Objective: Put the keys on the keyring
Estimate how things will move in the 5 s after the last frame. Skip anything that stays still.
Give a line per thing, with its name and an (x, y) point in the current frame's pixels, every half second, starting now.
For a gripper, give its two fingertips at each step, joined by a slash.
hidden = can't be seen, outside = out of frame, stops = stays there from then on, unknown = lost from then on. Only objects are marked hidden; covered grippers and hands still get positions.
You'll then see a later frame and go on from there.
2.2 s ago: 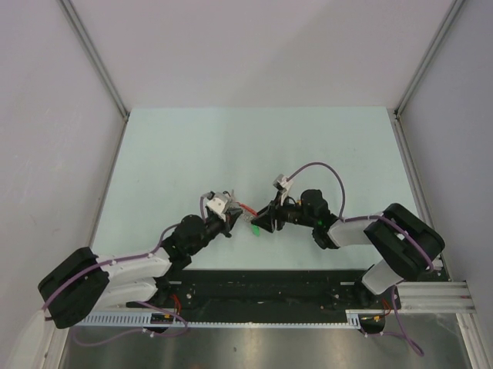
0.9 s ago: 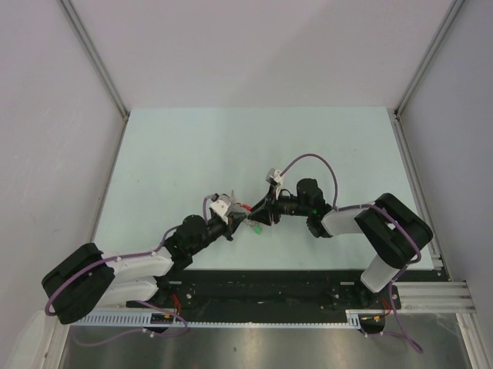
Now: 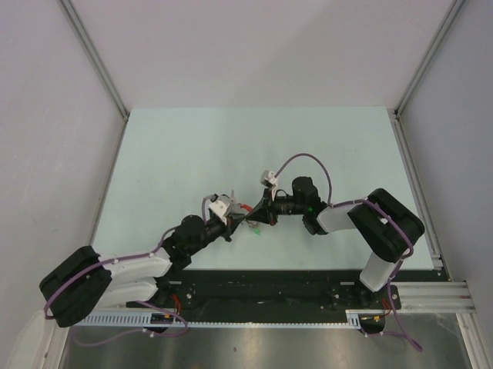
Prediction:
keyring bunch with red and green tags: (245, 212) (246, 214) (244, 213) (256, 225) (260, 229) (260, 226) (260, 221) (261, 219) (261, 218) (260, 219) (262, 228)
robot's left gripper: (245, 215)/(245, 215) (229, 209)/(236, 214) (226, 211)/(236, 218) (216, 206)/(234, 216) (216, 211)/(236, 221) (221, 213)/(239, 224) (234, 215)/(249, 225) (238, 223)/(251, 233) (249, 227)/(260, 238) (239, 213)/(253, 222) (195, 186)/(220, 191)
robot's right gripper: (246, 216)/(246, 216) (246, 214)/(246, 214) (246, 207)/(246, 207) (255, 220)/(255, 220) (255, 229)/(256, 228) (259, 216)/(262, 210) (261, 220)/(266, 214) (264, 223)/(271, 217) (268, 222)/(275, 216) (264, 228)/(270, 221) (256, 239)/(266, 226)

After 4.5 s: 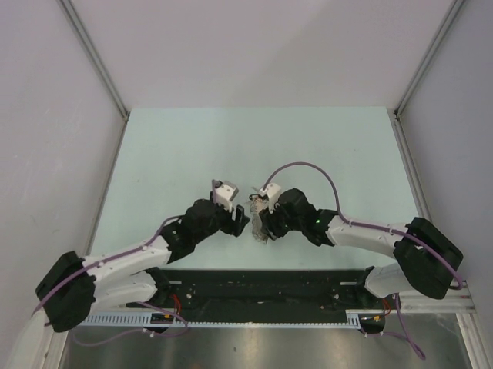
keyring bunch with red and green tags: (260, 219) (263, 229) (264, 211) (264, 211) (264, 213) (263, 220) (262, 227) (264, 230) stops
robot's left gripper: (233, 208)/(249, 217) (190, 182)/(216, 188) (173, 176)/(201, 182) stops
robot's right gripper: (262, 230)/(269, 223) (257, 237)/(268, 225) (273, 224)/(284, 215) (268, 224)/(278, 217) (264, 223)/(274, 217) (256, 232)/(258, 230) (266, 230)/(269, 226) (261, 232)/(264, 228) (258, 230)/(260, 227) (257, 232)/(259, 229) (260, 235)/(263, 232)

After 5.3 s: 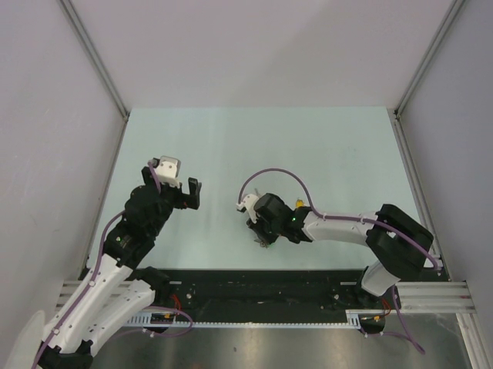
robot's left gripper: (171, 176)/(199, 182) (172, 176)/(201, 183) (174, 176)/(202, 184) (198, 185)/(221, 196) (232, 193)/(242, 211) (252, 206)/(255, 220) (255, 208)/(258, 219) (257, 208)/(260, 219) (260, 207)/(262, 216) (262, 213)/(263, 217) (260, 214)/(260, 214)
robot's right gripper: (259, 236)/(262, 233) (260, 234)/(260, 234) (260, 220)/(260, 220) (261, 218)/(261, 218) (264, 217)/(264, 217) (264, 220)/(264, 220) (264, 217)/(264, 217) (264, 214)/(264, 214) (263, 214)/(263, 214) (263, 215)/(263, 215) (265, 211)/(269, 201)

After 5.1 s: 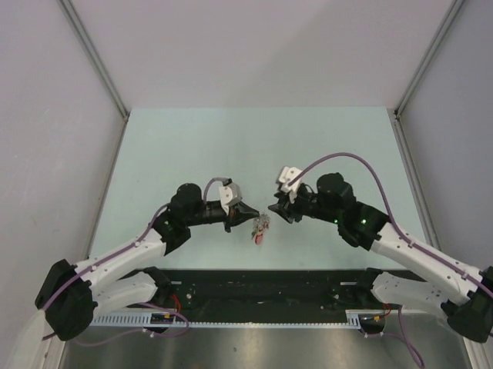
keyring bunch with red and green tags: (260, 228) (258, 219) (259, 216) (259, 218) (258, 220) (258, 222) (260, 224) (261, 225) (259, 225) stops
robot's left gripper: (259, 213)/(259, 213) (255, 201)/(255, 201) (255, 200)/(255, 200) (256, 200)/(256, 200) (256, 202)/(256, 202) (257, 203)/(257, 203) (257, 200)/(258, 204) (256, 204)/(257, 207) (258, 207)/(258, 209) stops
robot's right gripper: (269, 206)/(274, 196) (269, 204)/(272, 196) (266, 201)/(268, 193) (263, 203)/(264, 197) (260, 205)/(260, 202) (259, 204)/(259, 204) (260, 206)/(260, 206) (261, 207)/(261, 207) (261, 209)/(261, 209) stops

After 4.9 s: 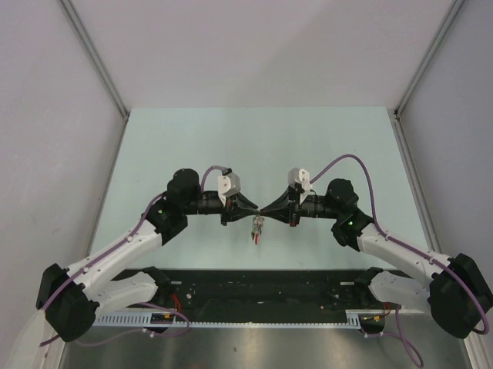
keyring bunch with red and green tags: (257, 228) (256, 225) (251, 218) (250, 216) (249, 215) (249, 214) (249, 215) (250, 215) (249, 213) (251, 212) (253, 216)
key with yellow tag: hidden hidden (300, 205) (300, 205) (300, 205) (300, 205) (300, 205) (300, 205) (291, 192) (277, 197) (264, 212)
robot's left gripper: (258, 208)/(259, 211) (256, 208)/(256, 208) (248, 204)/(248, 204) (247, 200)/(247, 200) (246, 200)/(246, 200) (246, 200)/(246, 200) (247, 201)/(247, 201) (247, 200)/(247, 200) (248, 202)/(248, 202) (249, 189)/(249, 189) (252, 202)/(252, 202)
robot's right gripper: (259, 211)/(259, 211) (260, 211)/(262, 202) (283, 191)/(295, 185) (293, 192)/(301, 191) (297, 195)/(301, 194) (297, 198)/(299, 197) (298, 199)/(300, 198) (299, 199)/(299, 199) (293, 185)/(293, 185) (281, 186)/(281, 186) (264, 209)/(264, 209)

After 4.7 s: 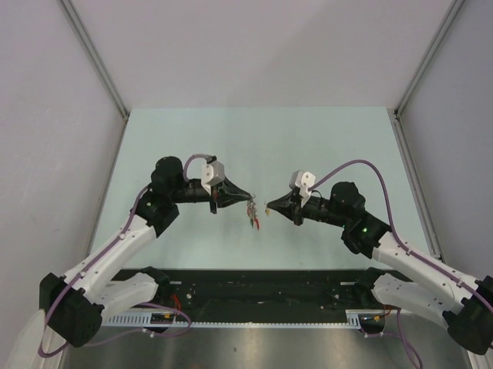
keyring bunch with red and green tags: (253, 212) (253, 221) (253, 224) stops
key with yellow tag: (267, 210) (261, 214) (261, 215) stops
robot's left gripper: (250, 196)/(250, 196) (253, 206)/(253, 206) (253, 210)/(253, 210) stops
robot's right gripper: (268, 203)/(268, 203) (262, 209)/(262, 209) (263, 211)/(263, 211) stops

